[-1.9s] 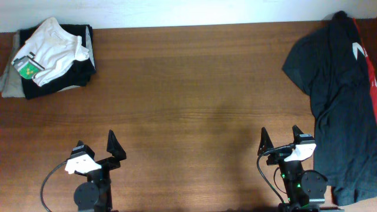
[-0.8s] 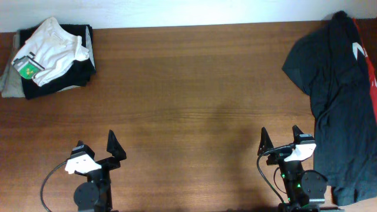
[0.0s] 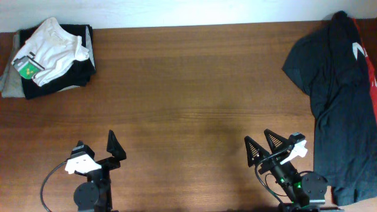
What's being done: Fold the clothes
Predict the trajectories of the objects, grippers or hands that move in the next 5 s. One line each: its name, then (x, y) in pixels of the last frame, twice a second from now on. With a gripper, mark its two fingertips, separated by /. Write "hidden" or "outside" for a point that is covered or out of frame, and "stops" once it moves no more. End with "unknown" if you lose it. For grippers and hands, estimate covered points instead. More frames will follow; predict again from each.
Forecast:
dark green Nike T-shirt: (343, 106) (343, 106) (343, 106) (343, 106) (343, 106) (343, 106) (343, 106) (293, 108) (250, 111) (227, 113) (227, 113)
robot's right gripper: (248, 137)/(266, 131) (256, 131)/(275, 123) (278, 73)/(307, 79) (342, 58)/(372, 69) (356, 70)/outside (351, 71)/(363, 76) (357, 73)/(357, 73) (231, 30)/(231, 30) (137, 65)/(142, 63) (243, 44)/(265, 55) (274, 46)/(294, 61)

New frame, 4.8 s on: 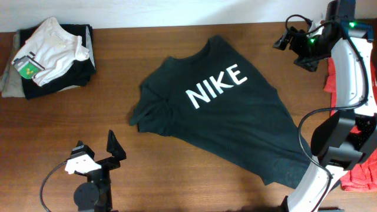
robot's left gripper: (82, 142)/(110, 131) (95, 128)/(126, 130) (109, 105)/(138, 115) (149, 112)/(172, 121) (129, 132)/(155, 130) (132, 131)/(157, 128) (138, 131)/(161, 132) (143, 130)/(153, 131) (135, 131)/(158, 129) (133, 129)/(155, 123) (132, 124)/(152, 117)

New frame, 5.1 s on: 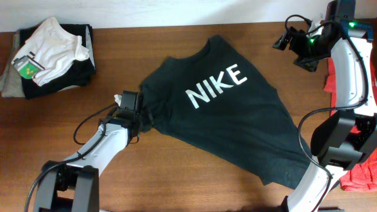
dark green Nike T-shirt: (227, 113) (227, 113) (227, 113) (227, 113) (227, 113) (227, 113) (227, 113) (218, 104) (216, 101) stops
robot's left gripper: (129, 124)/(149, 117) (140, 125)/(145, 124) (143, 124)/(143, 124) stops
robot's right gripper: (274, 46)/(294, 61) (274, 46)/(294, 61) (270, 49)/(287, 65) (300, 80)/(322, 100) (284, 129)/(308, 150) (289, 155)/(310, 178) (290, 166)/(290, 166) (285, 127)/(285, 127) (238, 95)/(251, 105) (275, 105)/(292, 122) (286, 109)/(304, 129)

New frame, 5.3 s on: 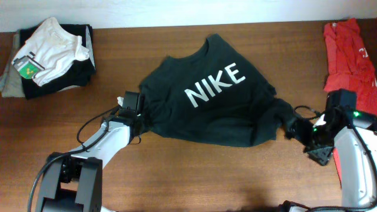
dark green Nike T-shirt: (215, 100) (214, 100) (213, 100) (212, 100) (209, 102) (203, 108) (198, 112) (204, 112) (182, 121) (201, 108) (200, 110)
robot's left gripper: (141, 124)/(141, 124) (141, 124)/(142, 124) (142, 124)/(142, 123) (142, 124)/(142, 123) (142, 123)/(142, 123) (133, 108)/(133, 108) (90, 94)/(90, 94) (75, 66)/(75, 66) (19, 92)/(19, 92) (99, 12)/(99, 12) (103, 40)/(133, 35)
robot's right gripper: (287, 137)/(309, 155) (276, 147)/(285, 154) (266, 139)/(278, 147) (268, 131)/(277, 137) (272, 134)/(272, 134) (280, 130)/(280, 130) (302, 117)/(303, 117) (329, 77)/(329, 77) (355, 96)/(355, 96) (324, 26)/(324, 26) (274, 44)/(299, 60)

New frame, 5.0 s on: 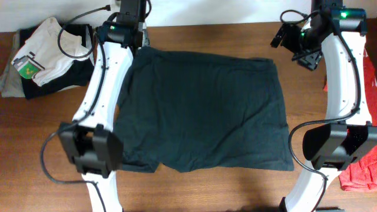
robot's left gripper: (105, 39)/(134, 35) (117, 44)/(150, 42) (119, 48)/(152, 47) (119, 49)/(152, 47) (120, 49)/(153, 49) (133, 69)/(164, 70) (106, 110)/(141, 106) (113, 166)/(141, 154) (107, 183)/(124, 167) (114, 179)/(114, 179) (98, 181)/(114, 167)
robot's right gripper: (273, 45)/(297, 62) (271, 47)/(295, 64) (271, 47)/(295, 64) (271, 47)/(295, 64) (271, 47)/(295, 64) (271, 62)/(296, 79) (278, 92)/(312, 106) (271, 100)/(302, 112) (282, 109)/(309, 122) (284, 123)/(302, 133) (283, 140)/(305, 155)

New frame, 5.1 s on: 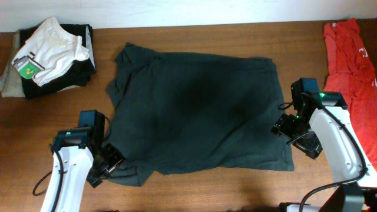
robot's left gripper: (102, 181)/(120, 166) (133, 173)/(151, 168) (135, 174)/(150, 170) (137, 181)/(137, 181) (135, 179)/(135, 179) (136, 178)/(136, 178) (134, 173)/(134, 173) (134, 178)/(134, 178) (135, 174)/(135, 174) (125, 171)/(125, 171) (110, 127)/(110, 127)
robot's right gripper: (281, 136)/(307, 154) (279, 133)/(307, 149) (279, 133)/(307, 149) (288, 131)/(314, 150) (278, 150)/(301, 171) (276, 161)/(289, 175) (281, 161)/(286, 168) (281, 152)/(295, 168) (288, 159)/(289, 160) (292, 163)/(292, 163) (291, 152)/(291, 152)

